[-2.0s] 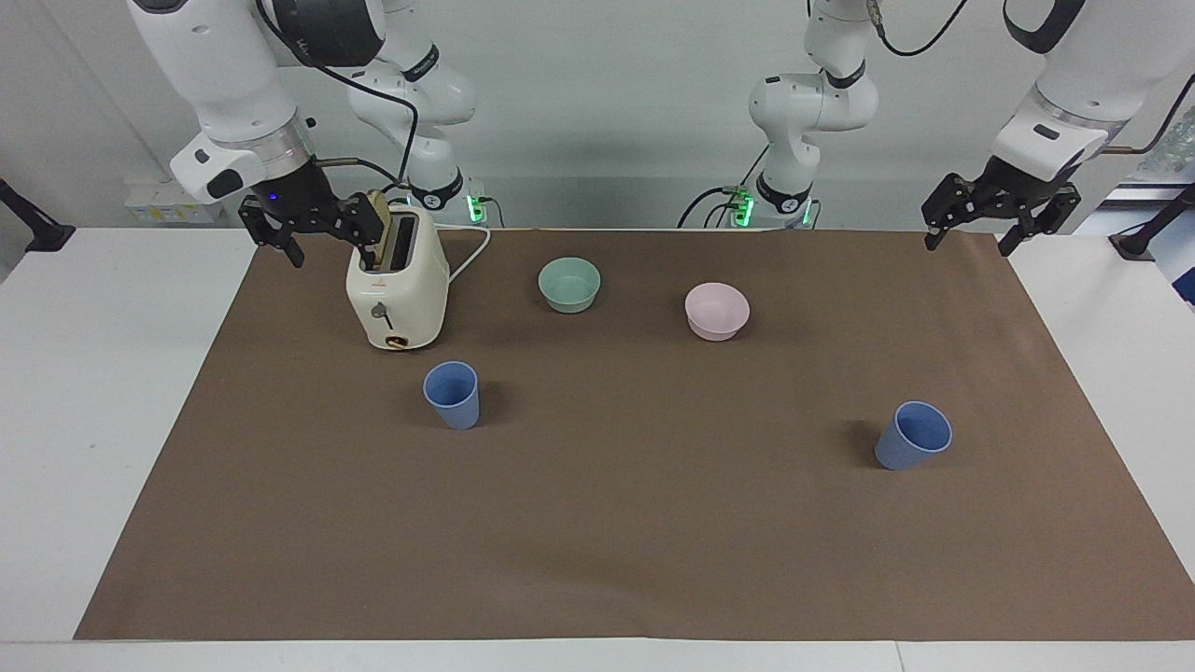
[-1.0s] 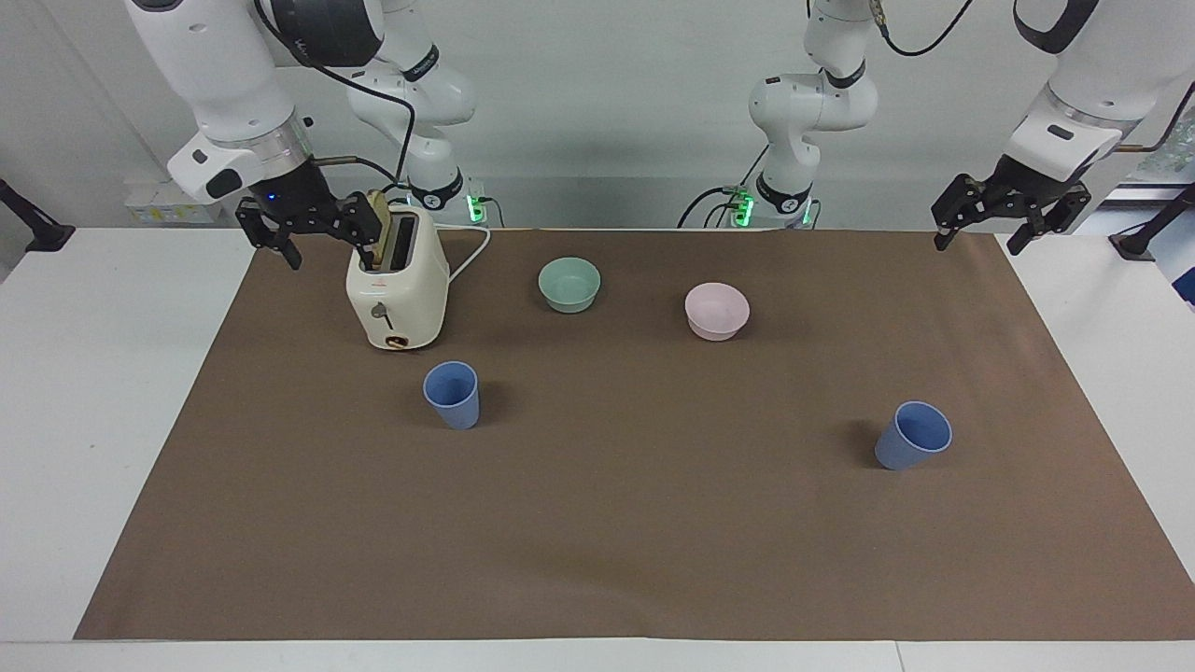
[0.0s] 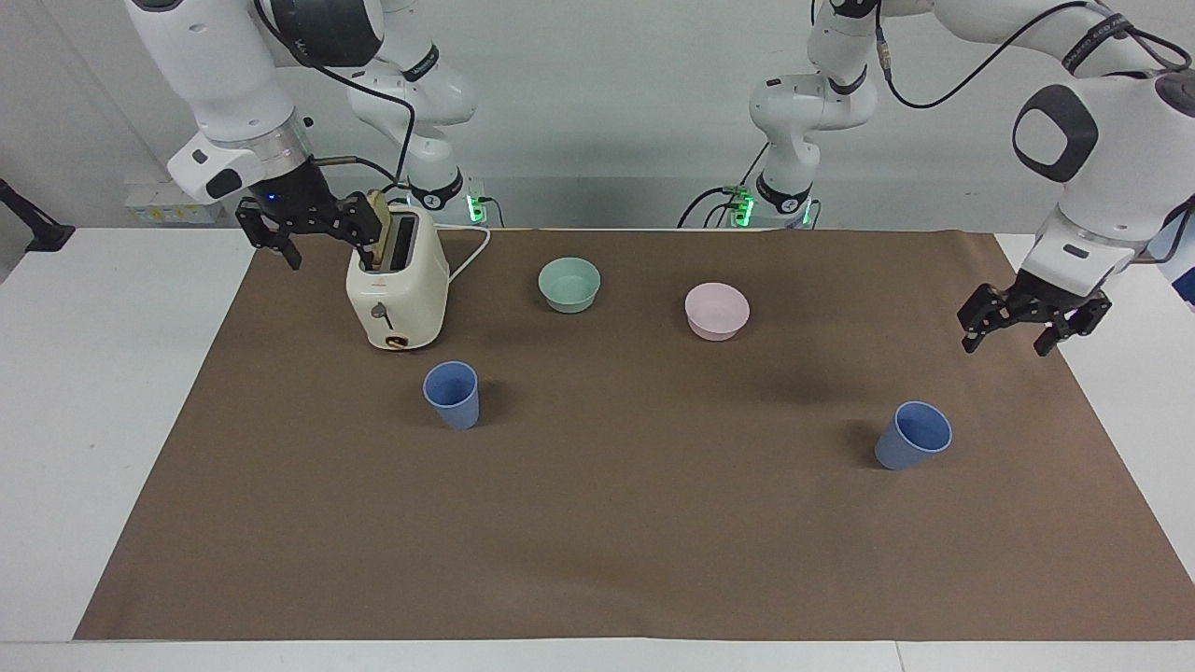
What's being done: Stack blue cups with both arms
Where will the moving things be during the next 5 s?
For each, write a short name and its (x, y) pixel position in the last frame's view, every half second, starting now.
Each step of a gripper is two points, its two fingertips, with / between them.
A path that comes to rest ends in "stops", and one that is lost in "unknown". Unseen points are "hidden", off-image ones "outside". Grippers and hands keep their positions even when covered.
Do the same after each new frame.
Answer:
blue cup: (913, 435) (913, 435) (913, 435) (911, 435) (871, 430) (742, 404) (656, 382) stops
robot's left gripper: (973, 351)/(1040, 353) (956, 419)/(1019, 421) (924, 431)/(981, 434) (932, 439)/(952, 440) (917, 435)/(920, 435) (763, 411)/(766, 412) (675, 384)/(678, 384) (661, 386)/(697, 389) (723, 349)/(779, 352) (850, 322)/(910, 325) (952, 270)/(1020, 274)
robot's right gripper: (300, 264)/(367, 262) (300, 264)/(367, 262) (300, 264)/(367, 262) (300, 264)/(367, 262) (300, 264)/(367, 262) (300, 264)/(367, 262) (300, 264)/(367, 262) (300, 264)/(367, 262) (288, 264)/(354, 263) (310, 304)/(373, 302) (356, 362)/(414, 359)

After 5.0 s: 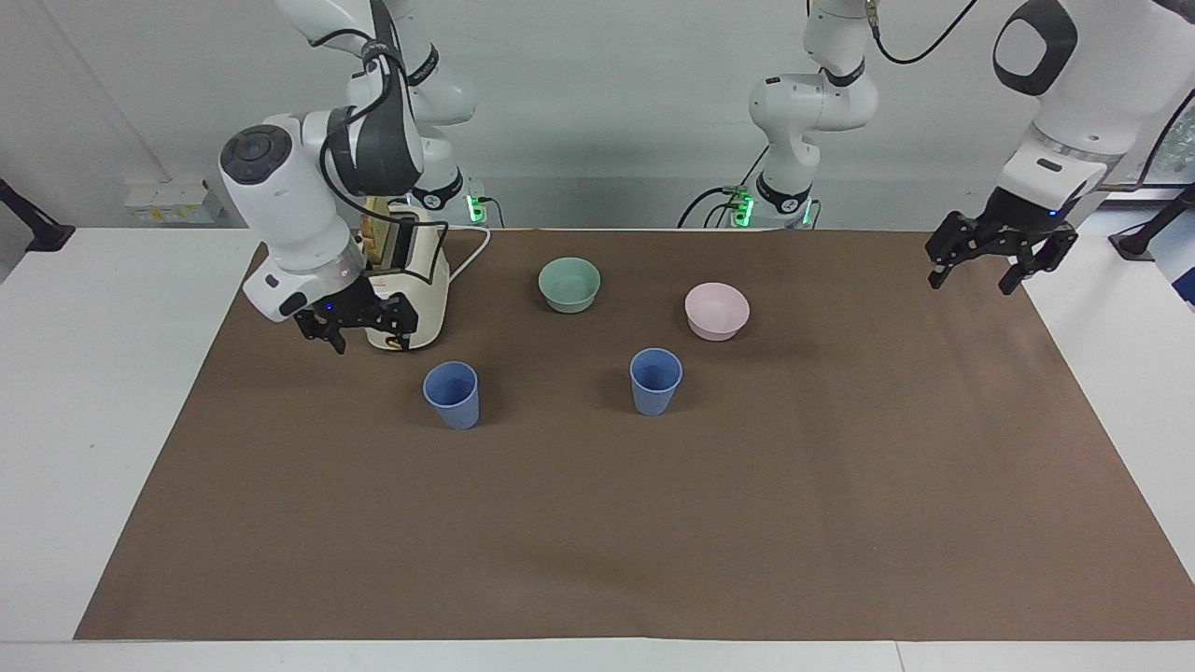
blue cup: (452, 394) (452, 394) (452, 394) (462, 384) (520, 359) (646, 344) (669, 351) (661, 348) (656, 362) (655, 373) (655, 373)
robot's right gripper: (355, 362)/(414, 358) (390, 384)/(444, 379) (416, 390)/(445, 387) (434, 387)/(436, 386) (499, 358)/(502, 358) (626, 341)/(628, 341) (644, 348)/(647, 348) (634, 340)/(636, 340) (624, 340)/(648, 343) (538, 328)/(597, 339) (348, 252)/(416, 252)

